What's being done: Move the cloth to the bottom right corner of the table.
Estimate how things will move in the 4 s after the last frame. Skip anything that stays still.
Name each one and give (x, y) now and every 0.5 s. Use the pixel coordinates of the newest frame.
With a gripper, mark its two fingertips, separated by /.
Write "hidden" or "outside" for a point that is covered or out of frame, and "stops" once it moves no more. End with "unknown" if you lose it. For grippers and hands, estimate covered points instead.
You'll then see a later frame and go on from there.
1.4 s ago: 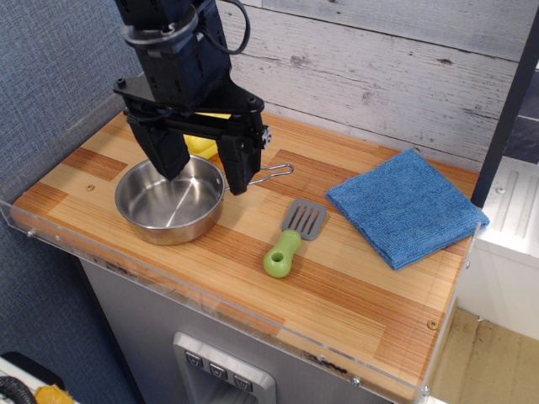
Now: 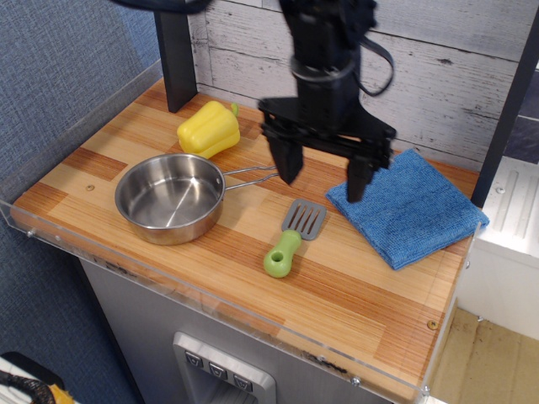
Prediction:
blue cloth: (406, 209) (408, 208) (421, 202) (425, 208) (398, 250) (371, 293) (363, 300) stops
black robot gripper: (289, 183)/(354, 201) (333, 194)/(396, 212) (379, 205)/(439, 221) (386, 210)/(448, 225) (355, 252)/(421, 271) (324, 295)/(395, 317) (311, 281)/(382, 298) (315, 260)/(385, 277) (291, 217)/(362, 227)

